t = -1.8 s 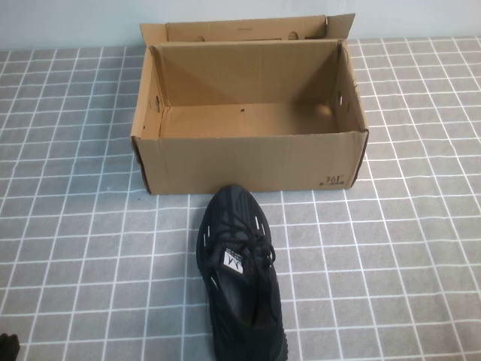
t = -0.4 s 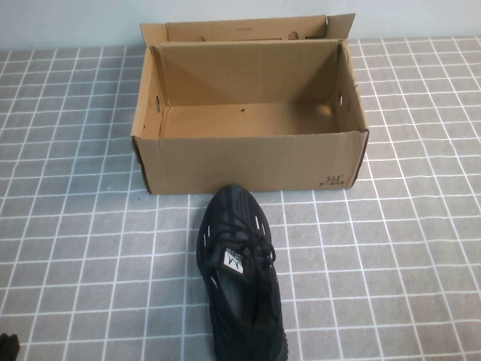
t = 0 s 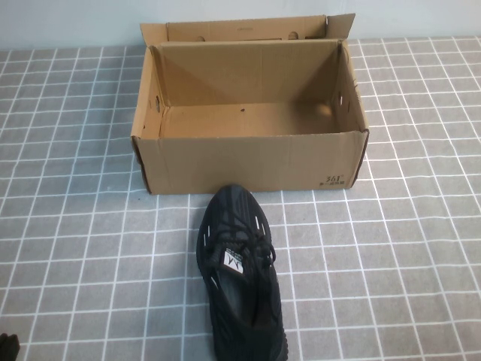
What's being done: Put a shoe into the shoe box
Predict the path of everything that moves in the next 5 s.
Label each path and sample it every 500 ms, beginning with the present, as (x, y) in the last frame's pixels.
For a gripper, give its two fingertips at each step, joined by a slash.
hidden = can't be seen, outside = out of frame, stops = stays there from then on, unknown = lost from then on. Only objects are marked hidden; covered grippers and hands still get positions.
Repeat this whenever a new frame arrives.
black sneaker: (241, 275) (241, 275) (241, 275) (241, 275) (241, 275) (241, 275) (241, 275) (242, 275) (241, 275) (248, 274) (274, 213)
robot's right gripper: outside outside (366, 252)/(366, 252) (249, 309)/(259, 284) (219, 283)/(233, 247) (240, 261)/(252, 224) (228, 267)/(242, 231) (246, 255)/(255, 222) (235, 251)/(242, 228) (250, 246)/(250, 245) (275, 145)/(275, 144)

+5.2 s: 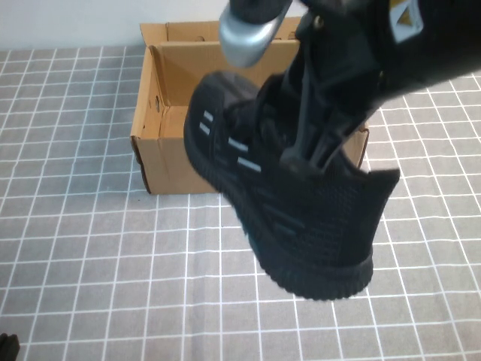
black sneaker: (284, 188) (286, 185) (282, 164) (259, 141) (272, 134) (277, 130) (282, 127) (283, 122) (284, 118) (271, 94) (255, 65)
robot's left gripper: (10, 343)/(10, 343) (2, 328)/(2, 328) outside (51, 218)/(51, 218) (194, 115)/(194, 115) (250, 96)/(295, 139) (280, 98)/(328, 140) (244, 96)/(295, 129) (257, 102)/(279, 119) (254, 105)/(259, 109) (238, 77)/(243, 82)
robot's right gripper: (280, 97)/(281, 96) (285, 91)/(285, 90) (288, 79)/(289, 78) (270, 66)/(270, 65) (286, 62)/(287, 62) (309, 52)/(309, 52) (295, 60)/(295, 59) (291, 61)/(291, 61) (291, 61)/(292, 61) (284, 65)/(287, 63) (286, 39)/(309, 25)

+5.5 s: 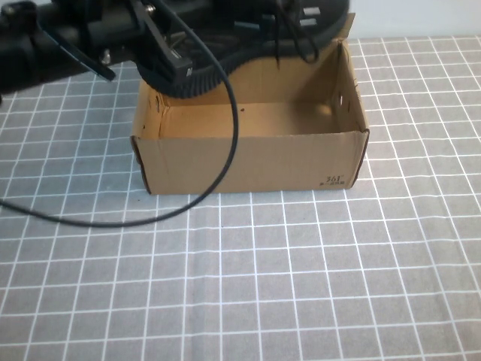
black sneaker: (239, 36) (239, 74) (248, 66) (250, 83) (250, 96) (248, 103) (244, 110) stops
robot's left gripper: (204, 5)/(208, 9) (211, 33)/(213, 37) (219, 32)/(221, 35) (225, 48)/(226, 52) (228, 74)/(229, 77) (223, 67)/(224, 71) (210, 56)/(222, 76) (202, 36)/(214, 43) outside outside outside

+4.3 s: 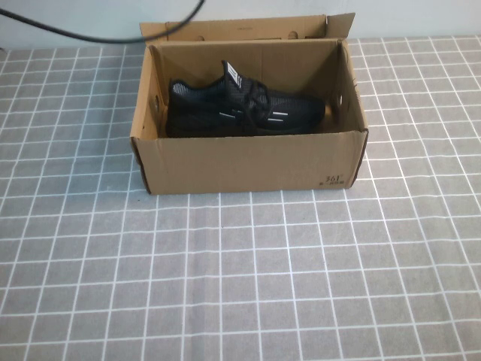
robot's left gripper: outside outside outside outside (17, 314)/(17, 314) (36, 329)/(36, 329) (36, 329)/(36, 329) (36, 329)/(36, 329) (36, 329)/(36, 329) (36, 329)/(36, 329) outside

